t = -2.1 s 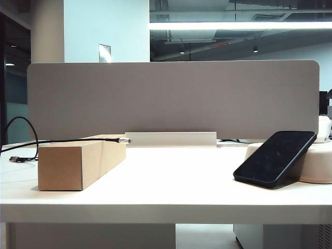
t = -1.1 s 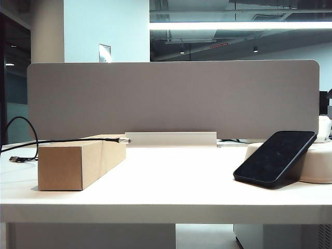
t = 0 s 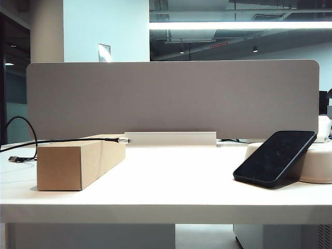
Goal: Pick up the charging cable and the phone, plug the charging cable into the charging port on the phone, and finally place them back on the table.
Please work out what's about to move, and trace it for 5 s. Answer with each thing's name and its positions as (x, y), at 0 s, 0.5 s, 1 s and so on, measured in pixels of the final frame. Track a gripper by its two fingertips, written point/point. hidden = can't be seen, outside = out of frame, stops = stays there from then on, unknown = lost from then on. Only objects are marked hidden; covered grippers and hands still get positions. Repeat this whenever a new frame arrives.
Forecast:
black smartphone: (275, 159) (275, 159) (275, 159) (275, 159) (275, 159) (275, 159) (275, 159) (270, 153) (263, 135) (251, 92) (264, 46)
robot's left gripper: outside outside outside (27, 32)/(28, 32) (79, 53)/(82, 53) (100, 76)/(108, 75) (99, 77)/(107, 76) (97, 78)/(106, 78) (97, 81)/(105, 80) (124, 97)/(127, 101) (123, 127)/(125, 134)
robot's right gripper: outside outside outside outside outside (292, 128)/(320, 155) (273, 151)/(299, 178) (258, 158)/(277, 178) (260, 159)/(262, 161) (243, 99)/(244, 101) (261, 46)/(262, 48)

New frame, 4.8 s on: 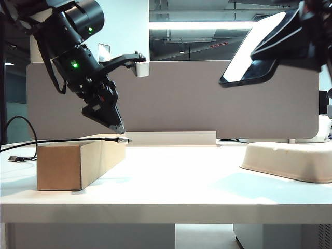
black smartphone: (261, 48) (270, 41) (273, 40) (273, 40) (273, 40) (273, 40) (273, 40) (261, 16) hidden hidden hidden
black charging cable: (46, 142) (46, 142) (46, 142) (46, 142) (46, 142) (46, 142) (49, 142) (48, 118) (43, 99) (37, 92) (42, 93)
robot's left gripper: (122, 126)/(124, 133) (127, 126)/(129, 133) (122, 138)/(123, 144) (124, 141)/(124, 144) (123, 141)/(124, 145) (121, 147)/(122, 150) (124, 147)/(125, 148) (138, 90)/(139, 90) (162, 26)/(163, 25) outside outside
robot's right gripper: (254, 57)/(255, 60) (264, 47)/(266, 50) (265, 48)/(266, 51) (265, 48)/(266, 51) (264, 48)/(266, 51) (264, 48)/(266, 51) (264, 48)/(266, 51) (261, 20)/(262, 23) outside outside outside

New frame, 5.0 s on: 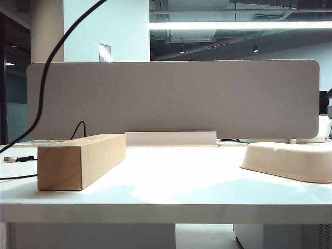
black smartphone: hidden hidden hidden hidden hidden hidden hidden hidden (278, 129) (279, 152) (284, 157)
black charging cable: (41, 93) (45, 93) (48, 91) (46, 91) (50, 90) (52, 89) (65, 99) (86, 148) (101, 180) (102, 174) (103, 175)
robot's left gripper: outside outside outside outside outside outside outside (176, 2)/outside outside outside outside
robot's right gripper: outside outside outside outside outside outside outside (263, 56)/(265, 59) (274, 144)/(276, 146) (273, 160)/(276, 162) (280, 167)/(293, 178)

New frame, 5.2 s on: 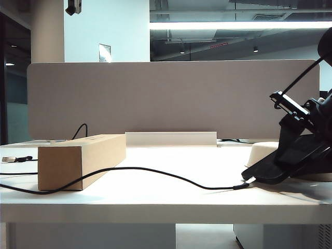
black charging cable: (104, 175) (105, 181) stops
robot's left gripper: outside outside (113, 15)/(114, 14) (73, 18)/(73, 17) outside outside outside outside outside (16, 4)/(17, 4) outside
robot's right gripper: (282, 169)/(298, 183) (282, 166)/(316, 192) (302, 146)/(331, 166) outside outside outside outside outside outside outside outside

